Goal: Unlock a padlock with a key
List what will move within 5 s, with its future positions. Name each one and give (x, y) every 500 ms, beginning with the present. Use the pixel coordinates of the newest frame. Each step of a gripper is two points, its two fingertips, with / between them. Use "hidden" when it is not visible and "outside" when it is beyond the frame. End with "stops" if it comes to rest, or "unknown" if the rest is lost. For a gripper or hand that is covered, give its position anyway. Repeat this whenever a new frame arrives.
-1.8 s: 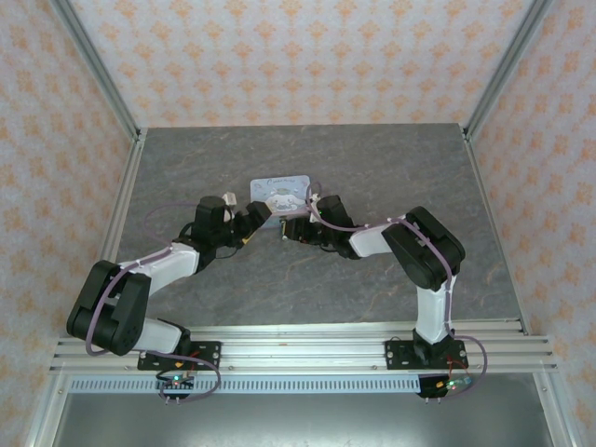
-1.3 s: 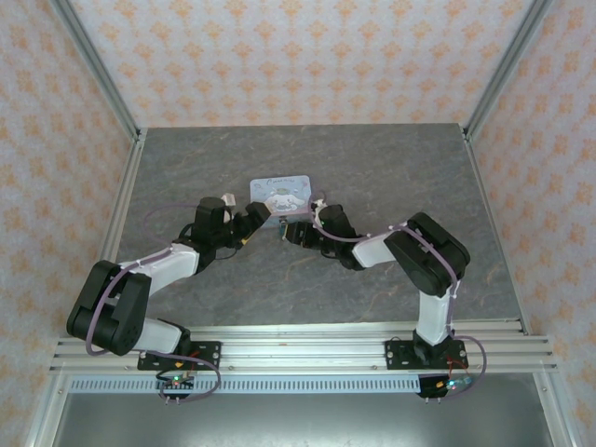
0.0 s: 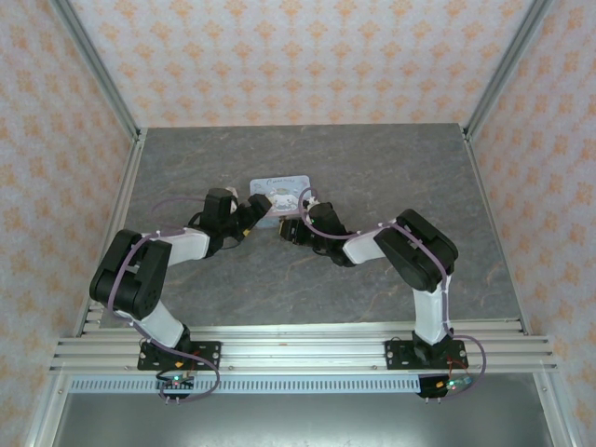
robot's left gripper: (257, 222)/(274, 205) (257, 221)/(274, 205) (253, 227)/(269, 211) (261, 244)/(271, 236) (274, 242)/(280, 237) (282, 237)/(286, 233) (284, 237)/(288, 234) (285, 242)/(289, 239) (287, 237)/(290, 234) (289, 235)/(290, 235) (282, 238)/(288, 236)

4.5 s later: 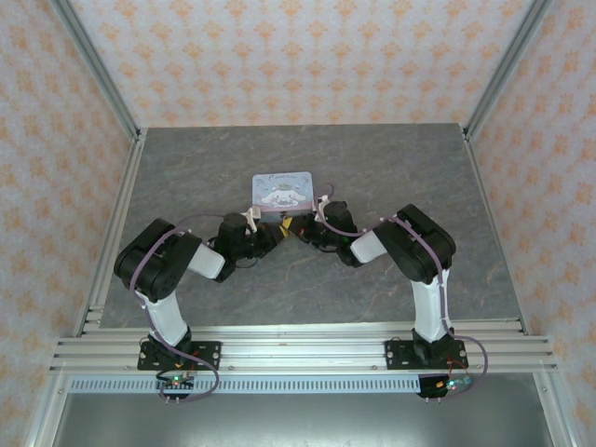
blue cartoon tin box: (282, 197) (278, 199) (281, 203) (284, 208) (286, 209) (291, 207) (296, 204) (300, 200) stops
small blue padlock: (285, 222) (284, 223) (288, 227) (294, 230) (297, 230) (303, 227) (308, 222) (314, 216) stops
small silver keys: (283, 233) (283, 235) (288, 240) (290, 243) (294, 243) (300, 239) (305, 235) (310, 229) stops
robot's left gripper: (289, 235)/(290, 235) (282, 238)/(288, 236) (267, 214)/(285, 208) (249, 207)/(273, 201) (242, 219)/(267, 215) (247, 216)/(271, 214) (256, 214)/(276, 212) (263, 211)/(281, 210) (268, 208)/(284, 207) stops
robot's right gripper: (282, 229)/(282, 229) (281, 232)/(281, 232) (285, 237)/(285, 237) (291, 239)/(291, 239) (293, 239)/(294, 239) (298, 236)/(298, 237) (304, 231)/(304, 231) (310, 225)/(310, 225) (314, 217)/(314, 217) (313, 219)/(314, 219) (313, 220)/(315, 222)

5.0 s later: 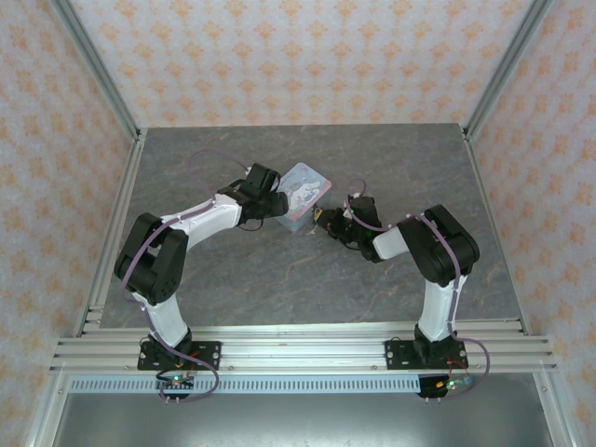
blue cartoon tin box: (303, 197) (303, 197) (303, 197) (302, 197) (302, 195) (303, 191) (305, 188) (306, 186) (307, 185) (310, 184) (318, 181)
small blue padlock: (317, 212) (316, 213) (316, 213) (317, 212) (318, 210) (321, 203) (324, 199) (326, 197) (328, 195) (331, 193) (340, 191)
small silver keys: (314, 227) (315, 227) (315, 226) (316, 225) (316, 223) (315, 219) (320, 212) (322, 208) (324, 206) (327, 203) (336, 201)
robot's left gripper: (269, 208)/(284, 207) (270, 208)/(285, 207) (270, 208)/(285, 207) (271, 208)/(285, 207) (272, 207)/(286, 206) (274, 205)/(287, 204) (276, 203)/(289, 202) (276, 203)/(290, 202) (278, 203)/(291, 202) (280, 201)/(292, 200) (277, 205)/(289, 204)
robot's right gripper: (313, 220)/(315, 222) (313, 222)/(316, 223) (314, 223)/(314, 223) (316, 220)/(316, 220) (315, 217)/(315, 217) (317, 208)/(317, 208) (321, 204)/(321, 204) (323, 203)/(323, 203) (327, 203)/(327, 203) (326, 197)/(326, 197) (329, 193)/(329, 193)

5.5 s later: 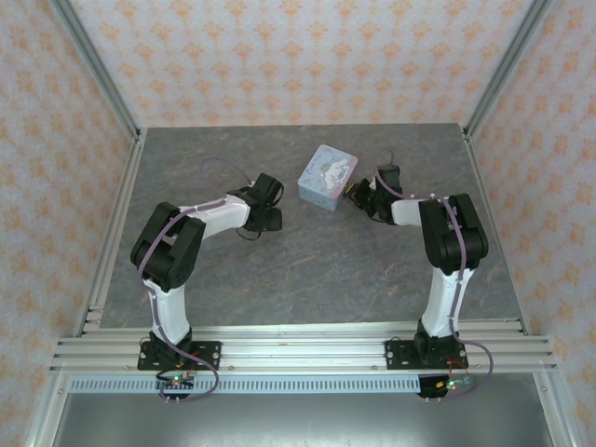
blue cartoon tin box: (327, 178) (312, 195) (296, 209) (297, 210) (299, 210) (300, 207) (301, 203) stops
small blue padlock: (349, 189) (335, 205) (320, 217) (321, 217) (322, 216) (324, 213) (326, 207) (328, 203) (328, 205) (329, 205) (334, 202)
small silver keys: (346, 199) (331, 216) (316, 229) (317, 229) (320, 228) (322, 225) (324, 221) (326, 218) (327, 221) (327, 222) (331, 218)
robot's left gripper: (263, 224)/(278, 224) (272, 193)/(301, 194) (271, 202)/(301, 210) (269, 206)/(297, 215) (272, 208)/(298, 216) (275, 209)/(298, 216) (276, 208)/(298, 215) (282, 205)/(303, 210) stops
robot's right gripper: (345, 193)/(345, 193) (328, 210)/(328, 210) (318, 223)/(318, 223) (318, 223)/(318, 223) (321, 222)/(321, 222) (319, 222)/(319, 222) (317, 220)/(317, 220) (326, 208)/(326, 208) (326, 213)/(326, 213) (326, 210)/(326, 210) (330, 203)/(330, 203)

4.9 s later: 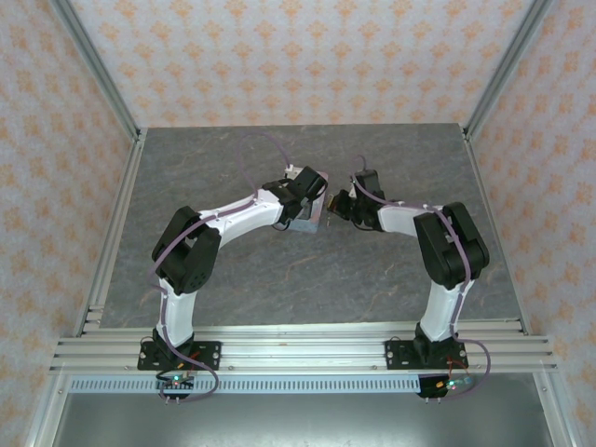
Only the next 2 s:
small blue padlock: (331, 201) (346, 203) (356, 213) stops
small silver keys: (329, 219) (338, 214) (357, 221) stops
robot's left gripper: (283, 206)/(304, 211) (282, 205)/(304, 210) (263, 210)/(293, 215) (180, 197)/(216, 192) (166, 218)/(199, 212)
robot's right gripper: (327, 205)/(327, 205) (341, 206)/(341, 206) (354, 205)/(374, 217) (396, 187)/(427, 200) (417, 207)/(449, 217)

